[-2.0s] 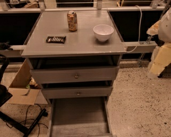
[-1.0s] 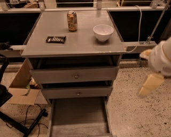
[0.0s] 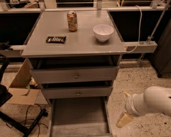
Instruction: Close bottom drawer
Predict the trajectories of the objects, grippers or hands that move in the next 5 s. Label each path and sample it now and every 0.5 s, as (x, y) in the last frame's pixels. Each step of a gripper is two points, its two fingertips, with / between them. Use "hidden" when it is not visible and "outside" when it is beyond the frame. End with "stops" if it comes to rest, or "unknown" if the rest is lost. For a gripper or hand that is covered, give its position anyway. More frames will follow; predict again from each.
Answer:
robot gripper: (124, 92)/(118, 126) (123, 94)/(117, 126) (120, 105)/(116, 127) (116, 122)/(115, 128) (115, 132)/(115, 133) (113, 133)/(113, 134) (112, 135)/(112, 136) outside outside outside (98, 136)/(98, 136)

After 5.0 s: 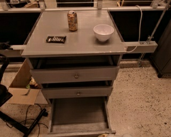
grey wooden drawer: (80, 116) (80, 115) (80, 112) (80, 112) (80, 110) (80, 108) (80, 106) (79, 104) (79, 103) stops
robot gripper: (98, 136)/(98, 136) (96, 133)/(96, 134) (93, 128)/(93, 130) (93, 128)/(93, 129) (91, 125)/(91, 126) (91, 122)/(91, 123) (91, 117)/(91, 119) (91, 116)/(91, 117) (92, 113)/(92, 115) (92, 113)/(92, 115) (93, 110)/(90, 120)

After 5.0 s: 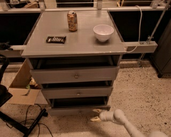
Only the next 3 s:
grey wooden drawer: (79, 103) (79, 99) stops
robot gripper: (93, 110)/(90, 120) (95, 104)/(91, 124) (92, 104)/(90, 120) (90, 104)/(89, 109) (95, 104)/(95, 106) (103, 105)/(104, 106) (112, 105)/(112, 106)

